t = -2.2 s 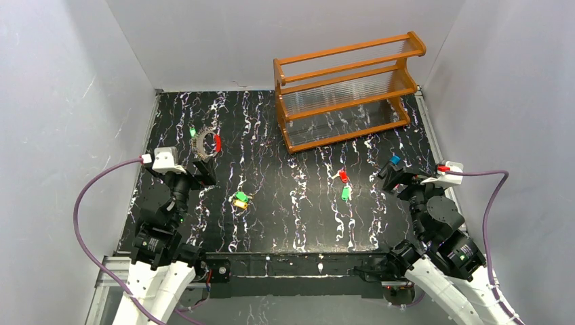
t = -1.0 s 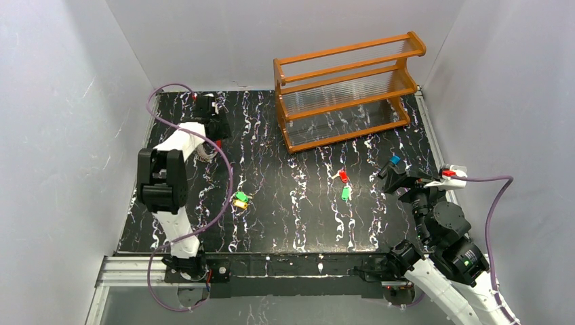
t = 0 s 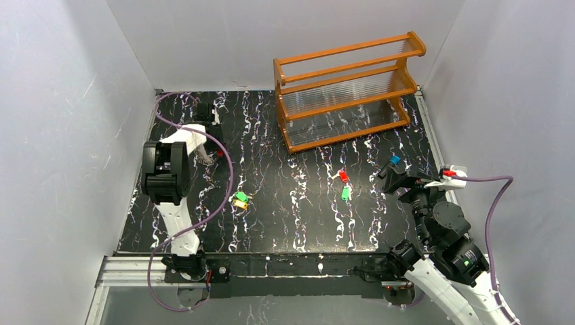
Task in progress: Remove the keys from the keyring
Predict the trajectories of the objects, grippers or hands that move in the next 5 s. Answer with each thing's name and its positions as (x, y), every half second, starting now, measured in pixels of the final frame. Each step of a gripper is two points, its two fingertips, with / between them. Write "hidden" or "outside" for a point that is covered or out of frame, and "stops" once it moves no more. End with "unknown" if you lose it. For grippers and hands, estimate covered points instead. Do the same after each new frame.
large metal keyring with red grip: (209, 152) hidden (256, 179) (257, 176) (258, 175) (274, 182) (298, 194) (299, 198) (299, 198) (297, 200) (296, 192)
key with green tag: hidden (241, 157) hidden hidden hidden hidden hidden (296, 173) (296, 174) (297, 176) (305, 174)
robot's left gripper: (222, 151)/(224, 150) (270, 179)/(270, 179) (282, 181)/(291, 182) (235, 168)/(251, 165) (243, 177)/(256, 175) (262, 177)/(266, 178) (287, 193)/(291, 196) (279, 190)/(292, 195) (273, 198)/(288, 202) (274, 202)/(284, 204) (278, 185)/(285, 188)
robot's right gripper: (389, 167)/(417, 172) (384, 168)/(412, 173) (360, 174)/(387, 174) (359, 177)/(385, 176) (359, 177)/(385, 176) (357, 178)/(384, 177) (348, 181)/(373, 179) (324, 191)/(346, 187) (304, 179)/(320, 175) (299, 181)/(310, 178) (309, 209)/(314, 208)

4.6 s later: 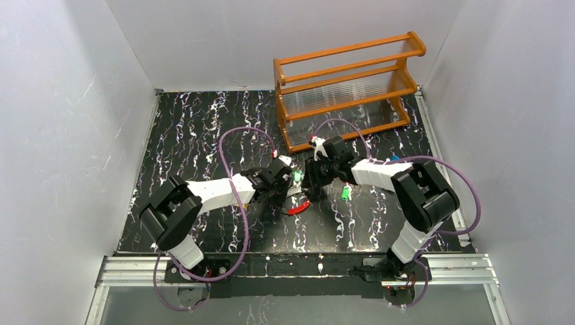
large metal keyring with red grip: (296, 200) (296, 189) (299, 186) (300, 185) (301, 185) (293, 188) (285, 191) (283, 193) stops
key with green tag: (297, 177) (308, 172) (311, 170) (311, 170) (312, 170) (309, 177) (306, 184) hidden hidden hidden hidden
robot's left gripper: (275, 200)/(282, 201) (280, 178)/(289, 182) (270, 174)/(287, 178) (274, 186)/(287, 185) (280, 186)/(282, 186) (265, 187)/(267, 187) (276, 187)/(287, 192) (289, 198)/(297, 205) (293, 202)/(297, 206) (292, 203)/(295, 205) (293, 207)/(293, 207)
robot's right gripper: (302, 186)/(310, 184) (306, 214)/(312, 213) (317, 193)/(330, 191) (320, 191)/(335, 189) (320, 191)/(335, 188) (315, 196)/(329, 192) (314, 192)/(329, 187) (316, 193)/(331, 188) (316, 193)/(332, 188) (314, 191)/(330, 187) (310, 189)/(325, 188)

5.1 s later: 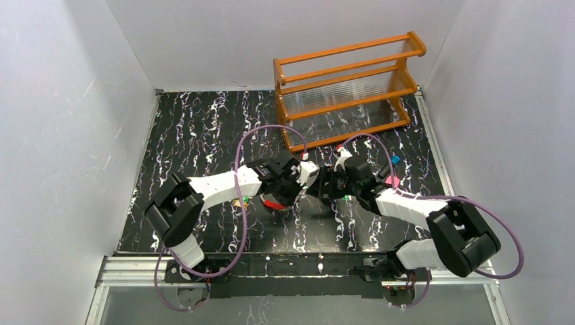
large metal keyring with red grip: (280, 196) (280, 197) (282, 199) (284, 194) (288, 179) (293, 175) (295, 174) (291, 166) (298, 159) (301, 159) (303, 158)
robot's left gripper: (294, 205)/(294, 205) (294, 206)/(294, 206) (294, 208)/(294, 208) (276, 182)/(289, 187) (274, 187)/(285, 182) (294, 185)/(296, 183) (296, 180)/(297, 179) (292, 170)/(292, 170) (293, 157)/(294, 157) (295, 165)/(295, 165) (298, 162)/(298, 162)
robot's right gripper: (307, 191)/(321, 191) (297, 192)/(308, 196) (295, 197)/(296, 198) (298, 192)/(298, 192) (308, 177)/(308, 177) (314, 177)/(314, 177) (316, 177)/(316, 177) (325, 172)/(331, 172) (319, 185)/(330, 174) (313, 192)/(322, 172) (305, 189)/(314, 172)

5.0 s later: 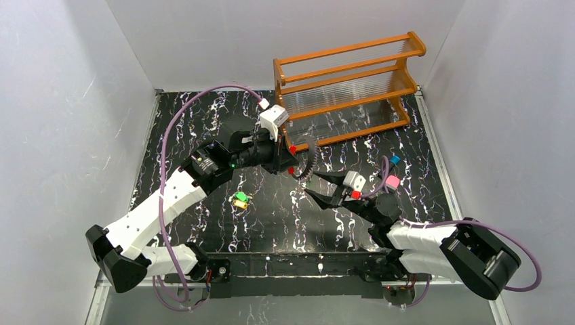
large metal keyring with red grip: (304, 158) (305, 155) (306, 154) (307, 154) (305, 156) (297, 163) (285, 177) (296, 193) (301, 203) stops
robot's left gripper: (298, 162)/(298, 162) (300, 160)/(300, 160) (301, 159)/(301, 159) (302, 160)/(302, 160) (302, 159)/(302, 159) (294, 163)/(294, 163) (281, 180)/(281, 180) (271, 200)/(275, 199) (272, 197)/(279, 198) (282, 191)/(289, 195) (290, 190)/(294, 194)
robot's right gripper: (305, 188)/(314, 172) (305, 183)/(311, 174) (307, 182)/(311, 176) (307, 182)/(310, 177) (309, 179)/(309, 179) (312, 178)/(312, 178) (314, 188)/(314, 188) (313, 191)/(313, 191) (307, 193)/(307, 193) stops

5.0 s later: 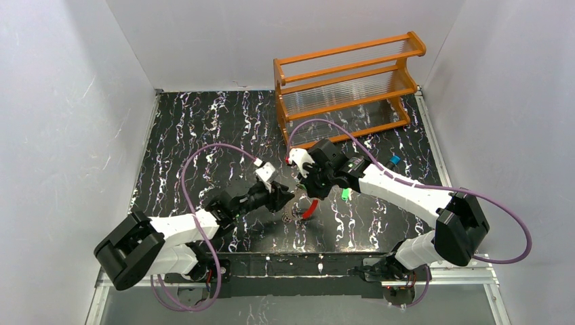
robot's right gripper: (310, 195)/(310, 195) (309, 195)/(309, 195) (309, 195)/(309, 195) (310, 196)/(310, 196) (317, 197)/(317, 197) (316, 201)/(316, 201) (317, 203)/(317, 203) (315, 202)/(315, 201) (319, 205)/(319, 205) (316, 207)/(316, 207) (314, 207)/(314, 207)

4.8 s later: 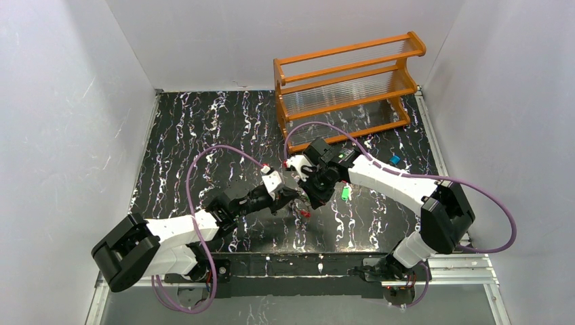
robot's left gripper: (300, 195)/(300, 195) (297, 191)/(297, 191) (296, 191)/(296, 191) (297, 189)/(297, 189) (286, 184)/(294, 191) (272, 185)/(288, 189) (275, 192)/(291, 186) (287, 187)/(299, 178) (294, 185)/(301, 177) (296, 186)/(300, 181) (299, 185)/(300, 184)
robot's right gripper: (315, 207)/(315, 207) (316, 203)/(316, 203) (315, 198)/(315, 198) (312, 198)/(312, 198) (311, 196)/(311, 196) (312, 195)/(312, 195) (313, 195)/(313, 195) (311, 194)/(311, 194) (310, 194)/(310, 194) stops

